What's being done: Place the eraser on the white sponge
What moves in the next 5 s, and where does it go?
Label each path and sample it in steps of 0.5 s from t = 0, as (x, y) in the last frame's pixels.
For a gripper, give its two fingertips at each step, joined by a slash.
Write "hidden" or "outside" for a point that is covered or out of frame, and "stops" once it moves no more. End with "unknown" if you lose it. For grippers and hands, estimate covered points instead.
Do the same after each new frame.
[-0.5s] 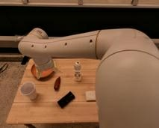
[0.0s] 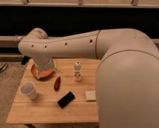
robot's right gripper: (40, 78)/(60, 71) (40, 78)/(60, 71) (40, 78)/(60, 71) (40, 78)/(60, 71) (40, 78)/(60, 71) (45, 84)/(63, 78) (54, 91)/(72, 88) (57, 96)/(74, 95) (57, 98)/(74, 100) (58, 98)/(74, 101) (58, 98)/(74, 102)

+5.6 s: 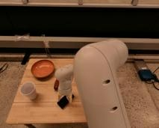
black eraser: (66, 100) (64, 95) (67, 90) (81, 89) (90, 90) (91, 91) (92, 93) (93, 95) (94, 95) (94, 103) (94, 103)
robot's right gripper: (63, 101)/(67, 101) (64, 96)/(65, 96) (66, 91)/(67, 91) (80, 92)/(81, 92) (92, 89)/(93, 90) (91, 92)/(92, 92) (91, 95)/(93, 95) (88, 95)/(98, 97) (85, 93)/(102, 97) (84, 93)/(101, 96) (82, 88)/(99, 91)

